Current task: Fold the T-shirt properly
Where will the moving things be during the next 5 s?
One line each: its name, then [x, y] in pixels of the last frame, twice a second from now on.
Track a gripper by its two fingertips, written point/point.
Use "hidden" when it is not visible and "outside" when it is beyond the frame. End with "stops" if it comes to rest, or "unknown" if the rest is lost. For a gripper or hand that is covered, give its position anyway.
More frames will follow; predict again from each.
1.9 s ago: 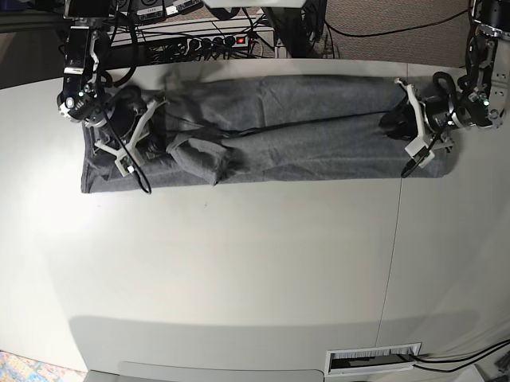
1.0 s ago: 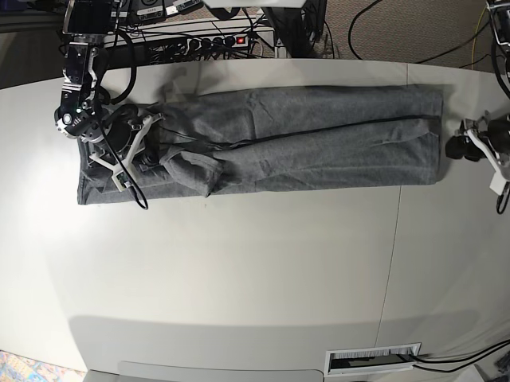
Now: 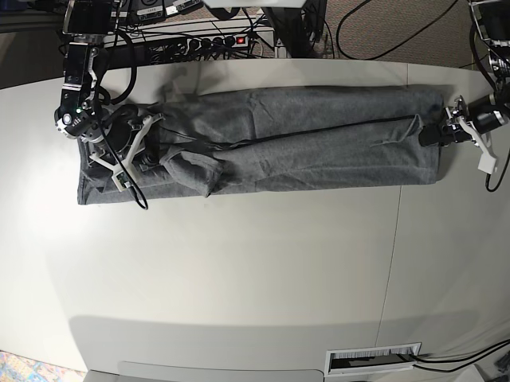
grey T-shirt: [261, 142] [253, 143] [231, 145] [208, 146] [209, 145] stops
robot's left gripper: [432, 141]/[421, 143] [412, 142]/[411, 141] [353, 164]/[352, 162] [263, 154]/[261, 152] [251, 148]/[239, 133] [295, 152]/[294, 151] [307, 158]/[307, 158] [317, 168]/[316, 167] stops
robot's right gripper: [151, 149]/[151, 149] [151, 149]/[151, 149] [152, 149]/[151, 150] [153, 149]/[152, 149] [153, 148]/[152, 149] [153, 147]/[152, 148] [153, 137]/[153, 137] [99, 133]/[85, 136] [76, 121]/[63, 121] [86, 130]/[65, 129] [104, 129]/[87, 124]

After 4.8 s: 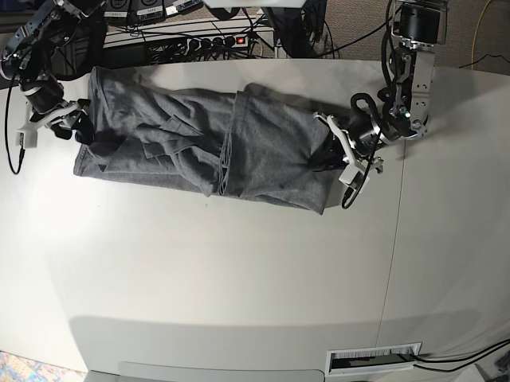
grey T-shirt: [210, 142] [213, 143] [216, 145] [219, 145] [222, 144] [227, 145] [235, 149] [243, 155] [249, 156] [256, 158] [274, 159]
robot's left gripper: [317, 168]/[316, 168] [317, 168]/[316, 168] [317, 168]/[317, 168] [310, 161]/[309, 161] [256, 137]/[256, 136] [245, 133]/[245, 133] [250, 132]/[249, 131] [276, 144]/[276, 143] [278, 144]/[277, 143] [284, 149]/[283, 148] [328, 171]/[327, 171]
robot's right gripper: [94, 133]/[74, 130] [109, 132]/[95, 126] [155, 138]/[139, 138] [141, 137]/[138, 138] [160, 161]/[157, 162] [226, 152]/[223, 154] [250, 145]/[235, 158] [243, 165]/[226, 178] [289, 145]/[275, 162] [302, 136]/[289, 155] [314, 125]/[304, 145]

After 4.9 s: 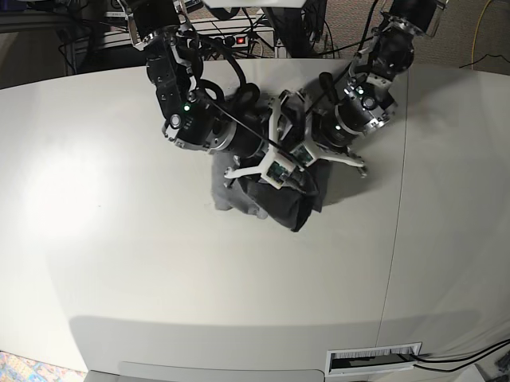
grey T-shirt: [271, 159] [286, 160] [295, 161] [295, 161] [295, 161] [295, 161] [300, 163] [305, 170] [305, 170] [305, 170] [312, 167]
robot's left gripper: [306, 159]/[305, 158] [335, 183]/[334, 183] [380, 200]/[379, 200] [377, 176]/[376, 175] [325, 144]/[324, 144] [295, 122]/[294, 121] [310, 136]/[309, 135] [352, 166]/[351, 165] [411, 183]/[410, 183] [343, 175]/[342, 175] [309, 166]/[308, 166]
robot's right gripper: [308, 133]/[297, 153] [319, 129]/[308, 150] [319, 138]/[307, 159] [273, 184]/[268, 191] [213, 171]/[213, 171] [247, 160]/[246, 161] [286, 192]/[286, 192] [292, 201]/[291, 201] [281, 209]/[281, 209] [240, 235]/[240, 235] [240, 224]/[240, 224]

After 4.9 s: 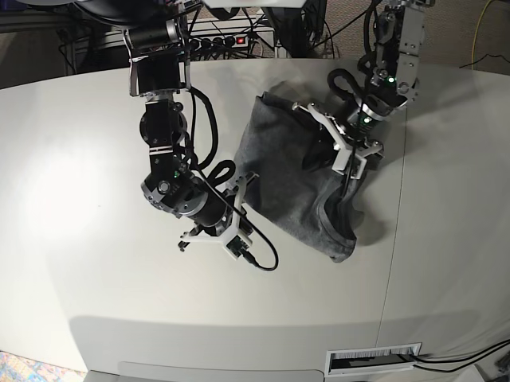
grey T-shirt: [305, 170] [334, 156] [342, 149] [342, 150] [344, 158] [343, 169] [345, 168] [346, 169] [346, 171] [361, 189] [384, 218]
robot's left gripper: [307, 172]/[306, 172] [348, 146]/[348, 145] [338, 143]/[338, 142] [366, 104]/[366, 103] [381, 134]/[381, 133] [416, 188]/[415, 187] [411, 199]/[410, 199] [399, 210]/[399, 209] [351, 152]/[350, 152] [355, 153]/[354, 152] [395, 199]/[394, 199]
robot's right gripper: [243, 224]/[242, 225] [237, 224]/[236, 224] [240, 211]/[240, 211] [241, 208]/[241, 208] [271, 175]/[271, 176] [281, 162]/[281, 162] [291, 151]/[291, 152] [283, 157]/[283, 158] [204, 205]/[204, 206] [191, 200]/[191, 200] [194, 199]/[193, 199]

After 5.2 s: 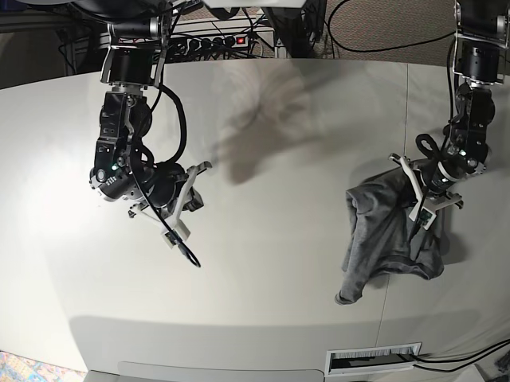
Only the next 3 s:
robot's left gripper: [403, 206]/[402, 206] [414, 219]/[414, 219] [385, 206]/[384, 206] [423, 128]/[422, 128] [410, 38]/[409, 37] outside outside
robot's right gripper: [196, 195]/[196, 196] [198, 186]/[198, 186] [188, 147]/[187, 147] [191, 84]/[190, 84] outside outside outside

